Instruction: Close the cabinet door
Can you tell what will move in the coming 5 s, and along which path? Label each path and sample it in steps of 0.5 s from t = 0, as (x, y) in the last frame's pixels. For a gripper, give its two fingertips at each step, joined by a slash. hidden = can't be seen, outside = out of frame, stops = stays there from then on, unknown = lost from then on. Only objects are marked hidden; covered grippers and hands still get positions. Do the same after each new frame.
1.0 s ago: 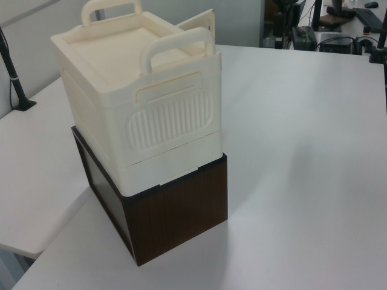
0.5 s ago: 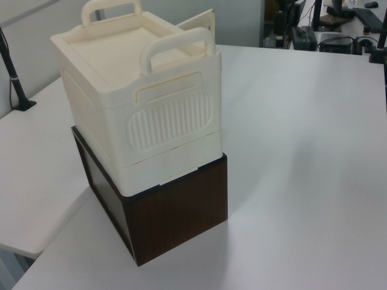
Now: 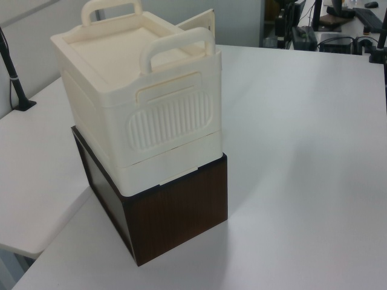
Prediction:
cream plastic cabinet door: (184, 49) (184, 49) (184, 49) (184, 49) (187, 50) (194, 52) (200, 55) (204, 63) (202, 70) (201, 72) (197, 74)
gripper: (285, 41)/(281, 48) (273, 41)/(273, 41) (234, 17)/(234, 17) outside (193, 14)/(193, 14) (201, 25)/(201, 25) (207, 36)/(207, 36) (213, 44)/(213, 44) (228, 35)/(228, 35) (230, 40)/(230, 40) (238, 62)/(238, 62)

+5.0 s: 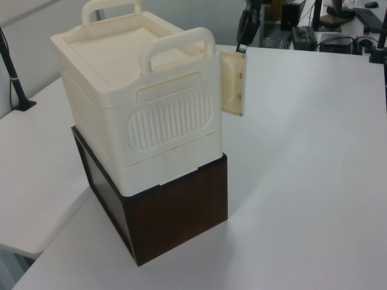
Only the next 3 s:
cream plastic cabinet door: (197, 74) (186, 79) hidden hidden hidden hidden hidden
gripper: (238, 63)/(238, 63) (214, 65)/(214, 65) (204, 69)/(204, 69) (200, 74)/(200, 74) (233, 68)/(233, 68) (270, 46)/(270, 46) (290, 40)/(287, 46)

